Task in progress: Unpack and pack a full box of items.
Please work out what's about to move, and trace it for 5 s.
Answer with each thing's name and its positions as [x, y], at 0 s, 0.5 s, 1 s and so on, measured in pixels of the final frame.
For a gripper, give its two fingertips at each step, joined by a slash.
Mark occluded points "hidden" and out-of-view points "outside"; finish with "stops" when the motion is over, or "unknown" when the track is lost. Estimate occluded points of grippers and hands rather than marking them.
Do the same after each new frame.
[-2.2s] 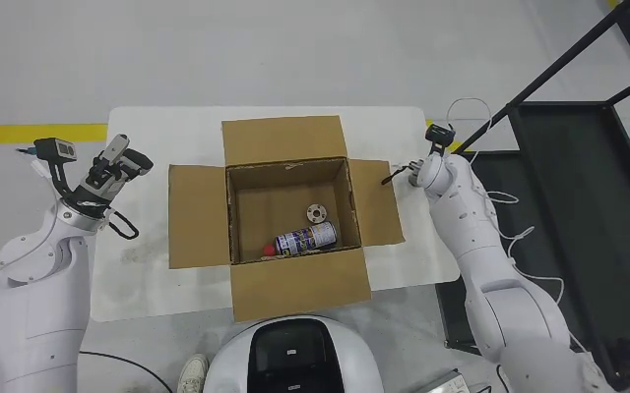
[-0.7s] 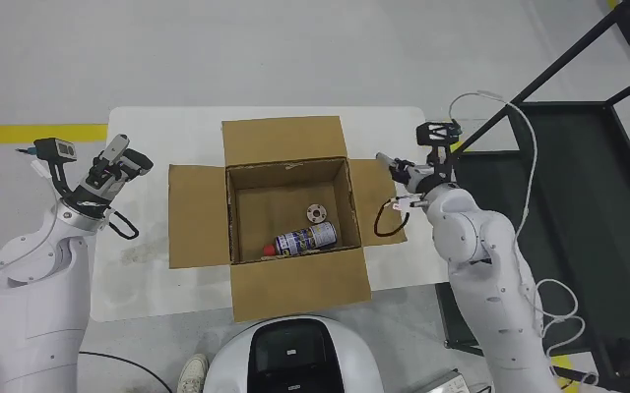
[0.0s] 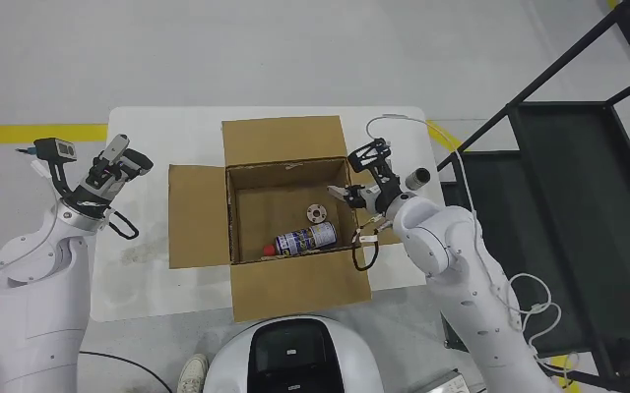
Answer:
robot's right gripper: [326, 192]/[377, 163] [326, 192]/[377, 163] [326, 192]/[377, 163] [326, 192]/[377, 163] [326, 192]/[377, 163] [318, 195]/[367, 163] [283, 218]/[323, 184] [283, 216]/[325, 184] [289, 217]/[329, 190] [292, 223]/[330, 200] [293, 224]/[329, 205]

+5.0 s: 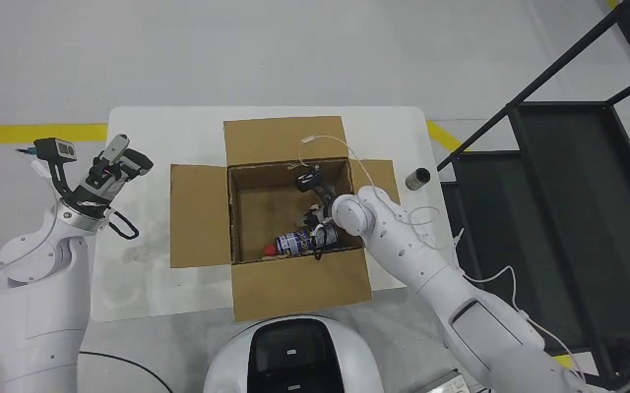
round metal flange: [314, 215] [306, 215] [299, 220] [300, 220] [300, 221] [300, 221] [302, 214] [303, 205] [312, 204] [328, 205] [344, 207]
robot's right gripper: [293, 224]/[329, 205] [296, 215]/[308, 208] [299, 215]/[299, 214] [284, 225]/[314, 204] [281, 232]/[317, 205] [284, 232]/[311, 210] [288, 217]/[301, 207] [289, 210]/[302, 199] [289, 209]/[303, 198] [289, 209]/[303, 198] [301, 214]/[314, 202]

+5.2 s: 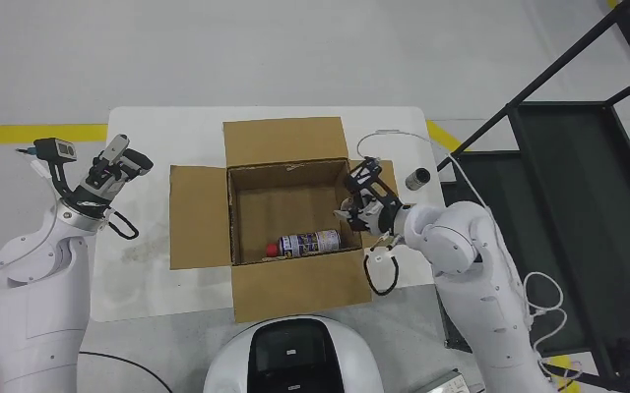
round metal flange: [350, 207] [412, 209] [420, 212] [416, 211] [416, 211] [417, 210] hidden hidden hidden hidden [417, 210]
robot's right gripper: [333, 214]/[347, 202] [407, 206]/[422, 203] [406, 209]/[420, 210] [407, 206]/[421, 209] [399, 200]/[431, 208] [410, 201]/[453, 208] [343, 207]/[385, 171] [326, 218]/[362, 174] [304, 234]/[319, 176] [288, 243]/[295, 188] [286, 252]/[289, 197]

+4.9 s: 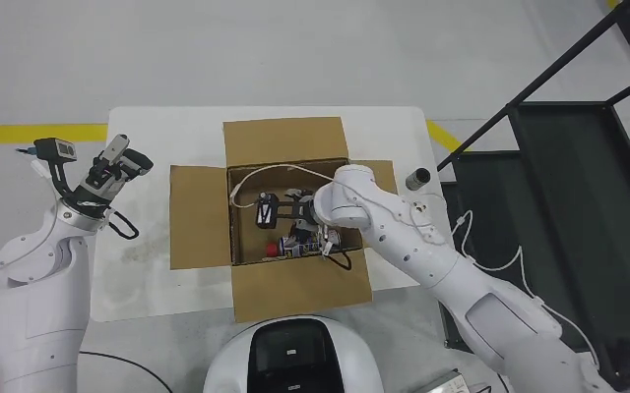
blue spray can with red cap: [305, 245] [305, 244] [305, 244] [308, 232] [305, 220] [304, 209] [300, 203] [312, 202] [335, 198] [401, 198] [438, 205]
robot's right gripper: [288, 249]/[293, 195] [286, 256]/[287, 205] [289, 257]/[292, 210] [289, 253]/[292, 217] [284, 234]/[287, 208] [279, 221]/[283, 194] [284, 226]/[286, 191] [301, 225]/[306, 188] [301, 222]/[308, 184] [408, 198]/[427, 165] [427, 202]/[447, 175]

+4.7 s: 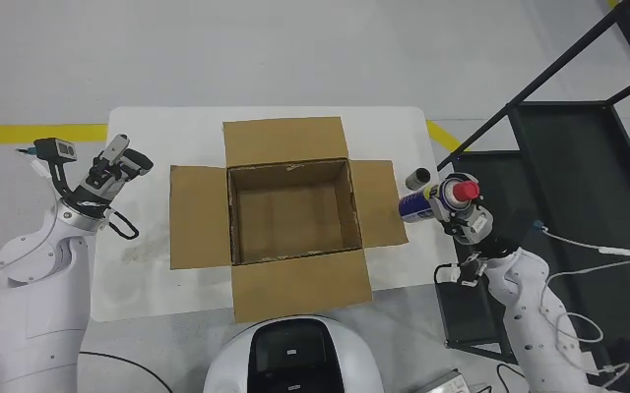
blue spray can with red cap: [437, 200] [439, 209] [440, 217] [442, 225] [440, 227] [438, 229] [436, 230] [436, 228] [436, 226] [427, 219] [416, 210]
robot's right gripper: [427, 202]/[448, 174] [427, 202]/[447, 175] [442, 213]/[463, 196] [431, 217]/[454, 205] [427, 218]/[451, 207] [427, 243]/[473, 218] [420, 246]/[464, 221] [418, 234]/[459, 215] [420, 228]/[449, 214] [431, 229]/[448, 217] [419, 211]/[440, 189]

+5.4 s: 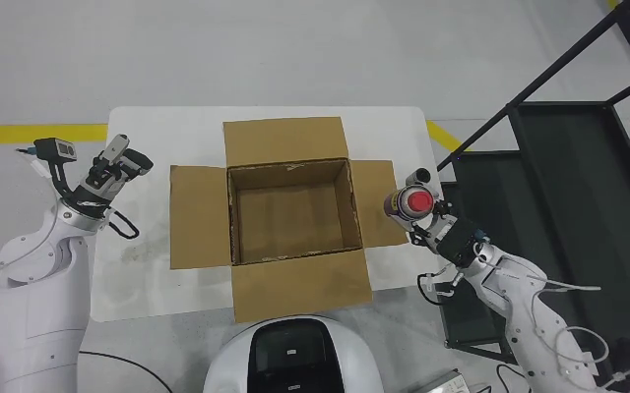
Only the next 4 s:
blue spray can with red cap: [408, 203] [391, 203] [341, 210] [300, 223] [296, 233] [293, 244] stops
robot's right gripper: [387, 215]/[407, 189] [388, 214]/[409, 188] [313, 230]/[317, 197] [295, 238]/[294, 211] [295, 254]/[294, 202] [324, 245]/[332, 178] [389, 234]/[412, 182] [390, 232]/[415, 182] [413, 221]/[446, 192]

